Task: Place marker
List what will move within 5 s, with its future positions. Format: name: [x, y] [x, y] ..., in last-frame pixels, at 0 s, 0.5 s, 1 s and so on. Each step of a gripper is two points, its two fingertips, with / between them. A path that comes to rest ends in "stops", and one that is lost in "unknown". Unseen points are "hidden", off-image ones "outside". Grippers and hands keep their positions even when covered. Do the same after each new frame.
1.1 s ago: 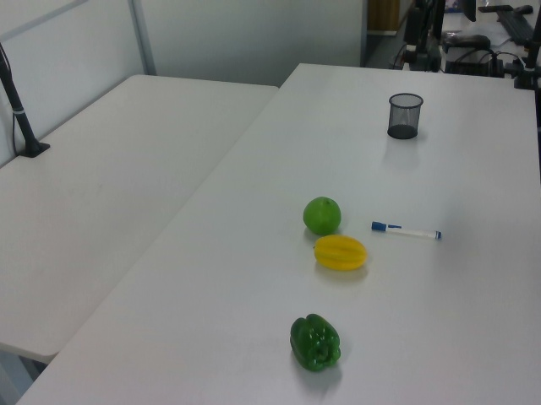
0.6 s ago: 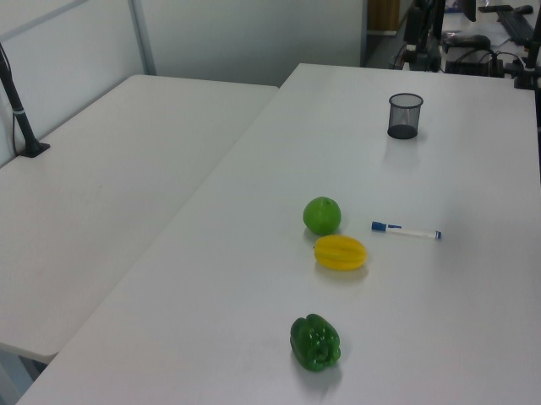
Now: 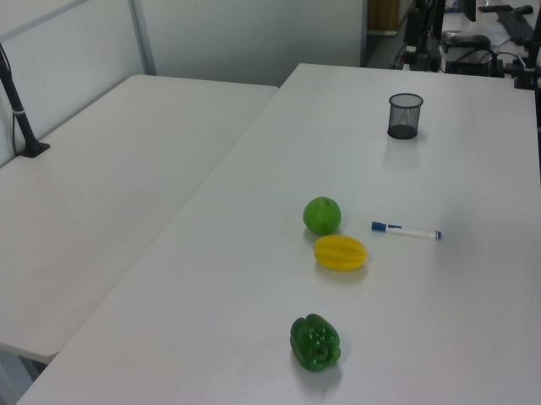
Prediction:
white marker with blue cap: [406, 231] [406, 231] [406, 231] [406, 231] [406, 231] [406, 231] [406, 232] [405, 231] [404, 206] [401, 151] [394, 98]
gripper: [420, 51]/[410, 64] [417, 68]/[415, 82] [412, 112]/[412, 130] [402, 162]/[397, 181] [399, 203]/[393, 222] [401, 216]/[397, 233] [404, 228]/[403, 239] [403, 232]/[403, 237] [399, 210]/[398, 214] [400, 155]/[398, 158] [392, 96]/[390, 99]

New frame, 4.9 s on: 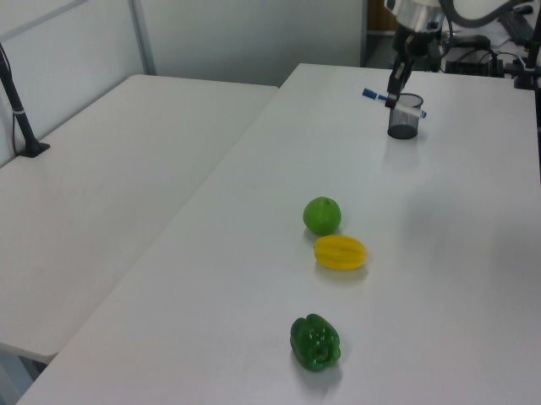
white marker with blue cap: [394, 104] [395, 61] [387, 46] [389, 57] [397, 75] [399, 88] [403, 105] [403, 110] stops
gripper: [392, 104]/[390, 107] [392, 61]/[390, 63] [384, 45]/[382, 47] [388, 56]/[385, 58] [396, 75]/[393, 78] [398, 87]/[395, 90] [406, 80]/[391, 94] [409, 66]/[392, 78] [425, 36]/[405, 40] [434, 18]/[410, 18] [420, 36]/[398, 44]

